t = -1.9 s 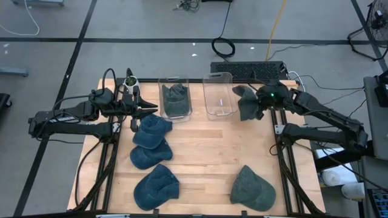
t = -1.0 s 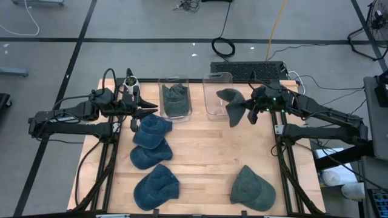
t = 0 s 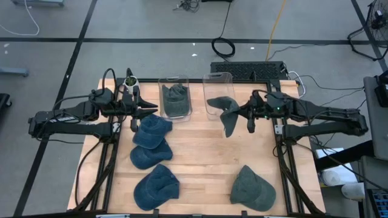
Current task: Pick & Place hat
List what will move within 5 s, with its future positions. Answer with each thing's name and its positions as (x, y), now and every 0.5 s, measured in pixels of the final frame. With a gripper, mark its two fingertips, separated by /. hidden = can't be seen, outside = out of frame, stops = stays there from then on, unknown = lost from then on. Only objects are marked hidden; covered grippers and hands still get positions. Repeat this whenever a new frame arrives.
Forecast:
green baseball cap: (225, 114) (216, 120) (206, 128) (201, 109) (199, 99) (197, 99) (196, 101) (194, 105) (190, 112) (184, 114) (184, 109)
robot's left gripper: (158, 106)/(158, 110) (158, 106)/(158, 109) (171, 112)/(171, 115) (184, 111)/(184, 117) (187, 113)/(188, 125) (191, 107)/(194, 119) (201, 102)/(205, 114) (203, 107)/(203, 108) (178, 97)/(178, 97) (169, 118)/(169, 118) (170, 107)/(170, 107)
robot's right gripper: (233, 111)/(233, 111) (222, 118)/(222, 118) (213, 121)/(213, 121) (208, 104)/(208, 104) (207, 96)/(207, 96) (205, 97)/(205, 97) (205, 99)/(205, 99) (204, 102)/(204, 102) (210, 105)/(213, 100) (215, 136)/(213, 127) (220, 141)/(216, 133)

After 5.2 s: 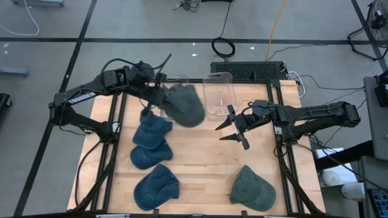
green baseball cap: (184, 107) (178, 95) (176, 96) (175, 98) (174, 99) (174, 97) stops
robot's left gripper: (171, 101)/(171, 101) (173, 89)/(173, 89) (171, 92)/(171, 92) (168, 91)/(168, 91) (173, 96)/(172, 96) (170, 76)/(171, 81) (172, 65)/(174, 74) (158, 82)/(156, 92) (138, 87)/(138, 97) stops
robot's right gripper: (219, 138)/(216, 130) (220, 127)/(218, 119) (220, 123)/(218, 115) (219, 122)/(218, 114) (219, 122)/(218, 114) (219, 122)/(218, 114) (223, 120)/(222, 112) (239, 131)/(236, 123) (255, 155)/(248, 150) (269, 178)/(261, 172) (282, 205)/(272, 200)

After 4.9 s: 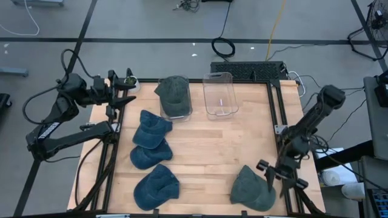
green baseball cap: (252, 190) (252, 190) (252, 190) (252, 190) (252, 190) (252, 190) (253, 187) (231, 162) (222, 153) stops
robot's right gripper: (280, 199)/(271, 194) (285, 208)/(275, 203) (265, 215)/(258, 207) outside/(256, 215) outside/(247, 213) (256, 212)/(253, 203) (267, 204)/(266, 196) (235, 175)/(236, 168) (225, 159)/(228, 152) (223, 152)/(225, 146) (221, 153)/(224, 143)

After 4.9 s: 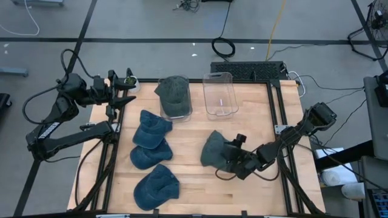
green baseball cap: (222, 153) (222, 153) (221, 153) (221, 155) (221, 155) (223, 156) (222, 158) (221, 162) stops
robot's right gripper: (221, 153)/(224, 143) (221, 154)/(224, 146) (221, 151)/(223, 146) (222, 149)/(222, 149) (224, 152)/(224, 152) (227, 155)/(227, 155) (227, 158)/(227, 158) (226, 161)/(226, 161) stops

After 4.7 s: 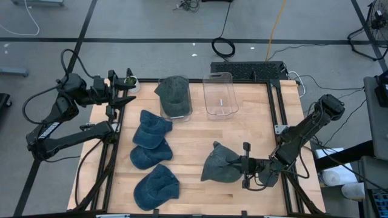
green baseball cap: (222, 163) (222, 163) (222, 163) (222, 163) (222, 163) (222, 163) (222, 163) (222, 163) (222, 163) (218, 157) (211, 142)
robot's right gripper: (226, 163)/(226, 163) (226, 163)/(226, 163) (226, 163)/(226, 163) (226, 163)/(226, 163) (226, 163)/(226, 163) (226, 163)/(226, 163) (226, 163)/(226, 163) (226, 163)/(226, 163) (226, 163)/(226, 163) (224, 162)/(224, 162) (215, 143)/(215, 143)

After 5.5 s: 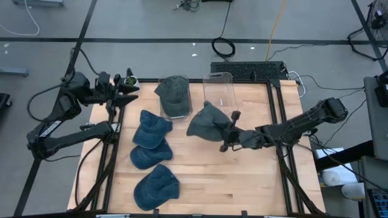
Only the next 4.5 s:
green baseball cap: (209, 124) (206, 116) (203, 111) (202, 112) (201, 113) (200, 112) (182, 111) (175, 94) (175, 100) (174, 97)
robot's left gripper: (140, 88)/(139, 96) (174, 96)/(174, 101) (189, 97)/(189, 101) (191, 96)/(191, 100) (196, 104)/(196, 108) (196, 108)/(196, 111) (186, 99)/(186, 99) (173, 90)/(173, 90) (175, 92)/(175, 92) (174, 88)/(174, 88)
robot's right gripper: (213, 123)/(213, 123) (210, 112)/(210, 112) (208, 109)/(208, 109) (207, 110)/(207, 110) (205, 110)/(205, 110) (206, 110)/(206, 110) (204, 117)/(205, 112) (204, 116)/(207, 107) stops

